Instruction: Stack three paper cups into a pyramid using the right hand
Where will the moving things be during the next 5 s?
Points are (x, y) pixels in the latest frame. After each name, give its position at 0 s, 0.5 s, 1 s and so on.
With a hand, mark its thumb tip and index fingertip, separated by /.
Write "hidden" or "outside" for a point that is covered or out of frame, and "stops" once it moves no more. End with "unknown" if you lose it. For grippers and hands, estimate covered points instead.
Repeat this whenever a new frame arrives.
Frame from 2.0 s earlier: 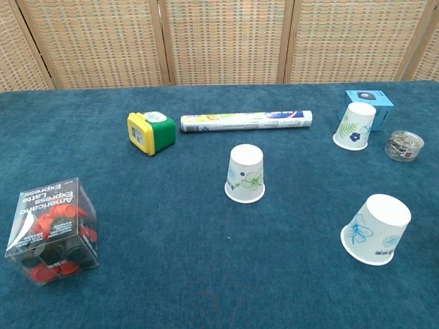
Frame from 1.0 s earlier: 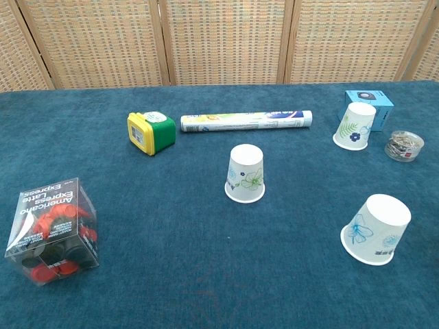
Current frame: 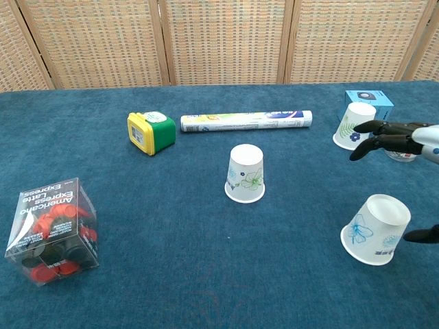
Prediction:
white paper cup with blue flower: (376, 229) (376, 229) (376, 229) (377, 230) (377, 230) (364, 217) (337, 198) (314, 173) (307, 171) (297, 171) (290, 170)
five-fingered robot hand: (405, 237)/(352, 158) (383, 239)/(337, 173) (398, 248)/(353, 190) (398, 247)/(363, 198) (395, 245)/(369, 203) (381, 231)/(357, 191) (352, 209)/(331, 172) (326, 182)/(308, 148) (318, 180)/(301, 147) (308, 179)/(291, 146) (300, 178)/(283, 146)

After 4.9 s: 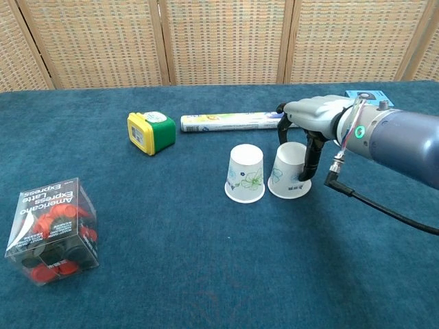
five-fingered robot hand: (300, 178)/(284, 146) (297, 180)/(281, 147) (306, 179)/(277, 129) (337, 148)/(308, 96) (341, 123)/(318, 80) (355, 120)/(337, 83) (365, 121)/(350, 88) (367, 126)/(354, 96) (365, 129)/(354, 102) (366, 128)/(356, 103) (368, 130)/(359, 106)

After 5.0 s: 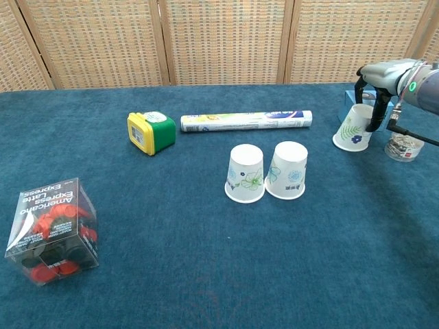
white paper cup with green fern: (355, 127) (349, 122) (335, 106) (306, 101) (275, 119) (269, 124) (270, 131) stops
five-fingered robot hand: (368, 130)/(359, 106) (362, 125)/(353, 99) (350, 108)/(338, 79) (324, 104)/(306, 71) (294, 121)/(273, 89) (287, 127)/(266, 94) (288, 134)/(264, 99) (299, 125)/(266, 78) (350, 85)/(320, 30) (406, 69)/(391, 0) outside

